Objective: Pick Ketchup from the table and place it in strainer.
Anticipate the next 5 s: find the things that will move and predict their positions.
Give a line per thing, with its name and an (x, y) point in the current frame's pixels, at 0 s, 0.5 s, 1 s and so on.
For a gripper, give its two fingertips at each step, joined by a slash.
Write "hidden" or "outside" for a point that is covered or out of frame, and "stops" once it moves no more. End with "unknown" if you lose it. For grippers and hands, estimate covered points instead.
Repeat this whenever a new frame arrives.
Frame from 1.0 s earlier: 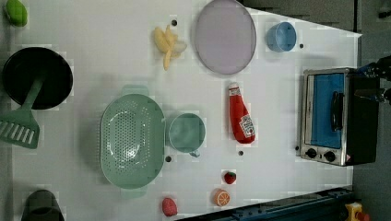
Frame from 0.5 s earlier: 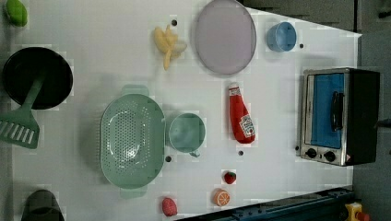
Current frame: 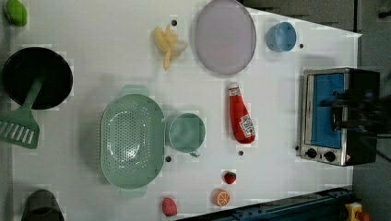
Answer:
red plush ketchup bottle: (241, 117) (241, 117) (241, 117) (243, 121) (242, 122) (256, 123) (294, 107) (255, 110) (164, 150) (139, 151) (130, 150)
black robot gripper: (320, 103)/(333, 125) (260, 120)/(281, 126) (248, 117)/(259, 116) (236, 122)/(246, 120) (230, 123)/(241, 121) (243, 124)/(253, 122) (279, 110)/(290, 110) (240, 114)/(252, 116) (147, 154)/(159, 158) (124, 155)/(136, 157) (129, 155)/(141, 156)

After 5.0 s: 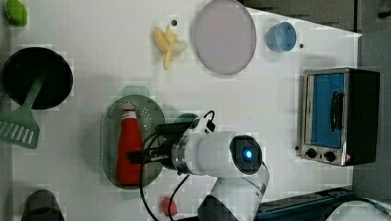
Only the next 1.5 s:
black robot gripper: (126, 156)/(138, 157) (164, 138)/(174, 143) (251, 112)/(258, 130) (338, 86)/(342, 116)

